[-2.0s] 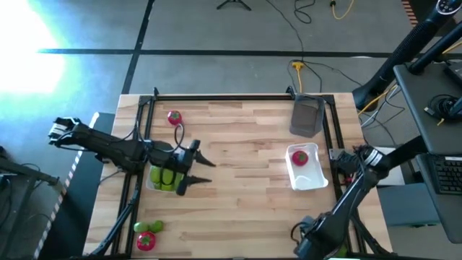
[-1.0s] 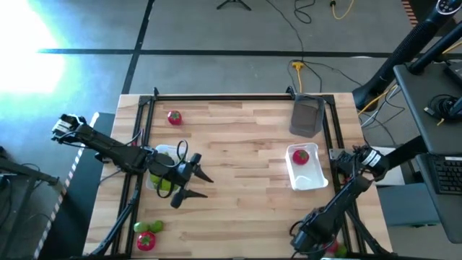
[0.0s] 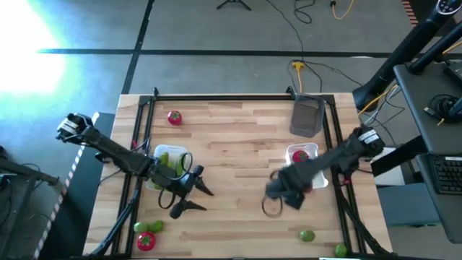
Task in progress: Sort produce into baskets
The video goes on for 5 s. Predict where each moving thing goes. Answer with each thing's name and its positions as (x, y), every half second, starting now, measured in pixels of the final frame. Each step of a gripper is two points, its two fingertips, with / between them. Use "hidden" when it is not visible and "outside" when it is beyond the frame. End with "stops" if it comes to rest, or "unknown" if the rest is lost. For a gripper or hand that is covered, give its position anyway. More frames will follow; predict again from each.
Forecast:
red tomato: (305, 186) (307, 176) (304, 172) (297, 172) hidden (298, 174) stops
red tomato: (174, 118) (174, 118) (174, 118) (174, 118) (174, 118) (174, 118) (174, 118) (174, 118) (174, 118) (175, 118) (199, 141)
robot's left gripper: (213, 197)/(207, 210) (209, 200)/(204, 213) (210, 197)/(203, 210) (209, 196)/(203, 209) (214, 200)/(208, 213) (206, 162)/(209, 174) (166, 116)/(175, 123) (167, 110)/(179, 114) (168, 115)/(180, 119) (170, 117)/(180, 121) (209, 130)/(216, 136)
robot's right gripper: (302, 193)/(308, 180) (303, 180)/(309, 168) (298, 178)/(306, 165) (293, 175)/(302, 162) (278, 166)/(289, 153) (253, 204)/(260, 186) (246, 227)/(250, 209) (243, 226)/(248, 208) stops

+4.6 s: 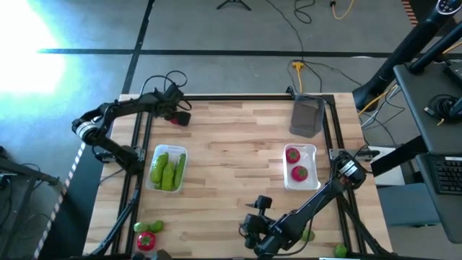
red tomato: (175, 118) (205, 146) (229, 171) (229, 179) (228, 182) (228, 186) (231, 186) (230, 186) hidden hidden hidden
robot's left gripper: (172, 118)/(181, 122) (217, 137)/(223, 144) (227, 167)/(231, 178) (228, 173)/(231, 185) (227, 174)/(231, 188) (226, 178)/(229, 193) (230, 179)/(232, 194) (221, 177)/(222, 194) (212, 171)/(216, 188) (211, 174)/(214, 192) (211, 173)/(213, 192)
robot's right gripper: (241, 224)/(246, 206) (241, 224)/(246, 207) (241, 225)/(247, 207) (242, 225)/(247, 207) (242, 226)/(247, 209) (240, 223)/(246, 206) (240, 221)/(246, 204) (234, 209)/(239, 192) (225, 194)/(230, 178) (226, 195)/(231, 180) (229, 192)/(233, 179)

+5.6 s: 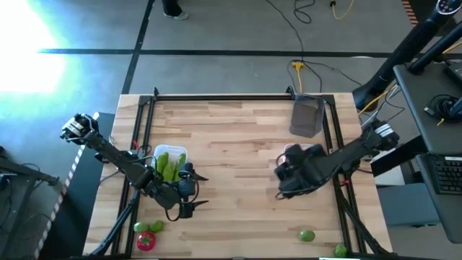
white plastic basket: (300, 167) (300, 167) (300, 165) (299, 165) (299, 165) (298, 162) (298, 159) (297, 157) (299, 159) (300, 162) (301, 164)
robot's left gripper: (209, 181)/(209, 200) (210, 181)/(209, 200) (210, 180)/(210, 199) (210, 180)/(210, 199) (210, 180)/(210, 199) (211, 180)/(211, 200) (211, 180)/(211, 200) (211, 182)/(210, 202) (210, 187)/(209, 207) (172, 227)/(167, 249) (152, 237)/(155, 257)
robot's right gripper: (287, 160)/(300, 153) (300, 155)/(313, 152) (297, 153)/(313, 149) (291, 153)/(307, 148) (298, 170)/(309, 166) (298, 155)/(305, 153) (295, 154)/(301, 152) (309, 170)/(313, 169) (311, 183)/(313, 182) (289, 169)/(290, 167) (275, 172)/(279, 167)

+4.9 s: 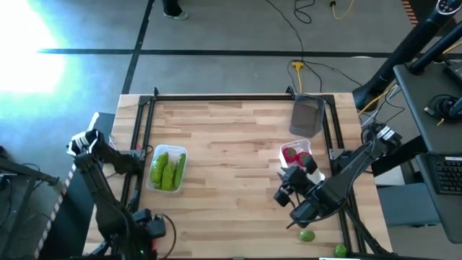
red tomato: (146, 240) hidden hidden hidden (157, 248) hidden (224, 188) (226, 188) (229, 188) stops
robot's left gripper: (155, 235)/(157, 255) (148, 236)/(150, 257) (146, 231)/(146, 251) (147, 234)/(147, 249) (157, 242)/(159, 258) (210, 195)/(210, 209) (226, 183)/(226, 196) (225, 180)/(227, 195) (221, 180)/(222, 197) (211, 181)/(214, 200) (210, 182)/(214, 199)
robot's right gripper: (278, 172)/(281, 169) (272, 172)/(279, 163) (271, 173)/(280, 162) (271, 173)/(280, 162) (271, 173)/(279, 162) (262, 186)/(268, 174) (259, 195)/(264, 184) (250, 207)/(253, 194) (235, 205)/(239, 188) (226, 196)/(229, 178) (223, 197)/(226, 180)

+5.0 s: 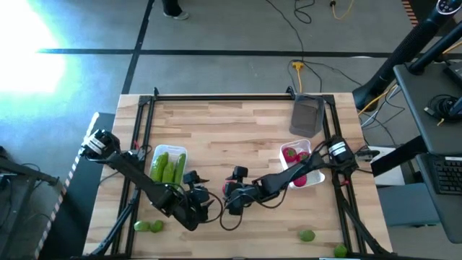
red tomato: (304, 159) (304, 159) (304, 159) (304, 159) (303, 159) (299, 161) hidden hidden hidden (310, 169) (310, 169)
red tomato: (230, 188) (233, 188) (243, 183) (295, 165) hidden hidden hidden hidden hidden hidden (311, 184)
robot's left gripper: (210, 182)/(214, 199) (208, 179)/(213, 196) (206, 175)/(211, 192) (215, 180)/(219, 199) (216, 182)/(219, 201) (216, 182)/(219, 201) (216, 182)/(218, 201) (216, 182)/(218, 201) (213, 188)/(215, 208) (160, 210)/(161, 230) (157, 218)/(157, 237)
robot's right gripper: (223, 197)/(226, 180) (225, 195)/(228, 179) (237, 190)/(242, 177) (288, 171)/(300, 163) (307, 167)/(320, 163) (298, 175)/(313, 168) (292, 183)/(307, 174) (302, 177)/(308, 174) (305, 172)/(309, 169) (262, 183)/(265, 177) (257, 190)/(260, 183)

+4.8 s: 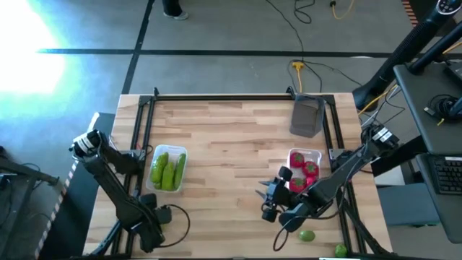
robot's left gripper: (154, 214)/(154, 233) (158, 219)/(157, 235) (176, 229)/(174, 238) (229, 182)/(229, 191) (229, 175)/(230, 185) (224, 175)/(224, 188) (214, 178)/(214, 192) (211, 176)/(211, 190) (209, 177)/(209, 191) (210, 172)/(211, 187) (211, 170)/(212, 184)
robot's right gripper: (256, 190)/(259, 183) (258, 190)/(260, 183) (259, 189)/(261, 183) (256, 201)/(258, 195) (245, 201)/(248, 194) (230, 192)/(235, 180) (219, 184)/(226, 170) (217, 177)/(224, 165) (238, 156)/(242, 150) (293, 112)/(300, 111) (297, 114)/(305, 115)

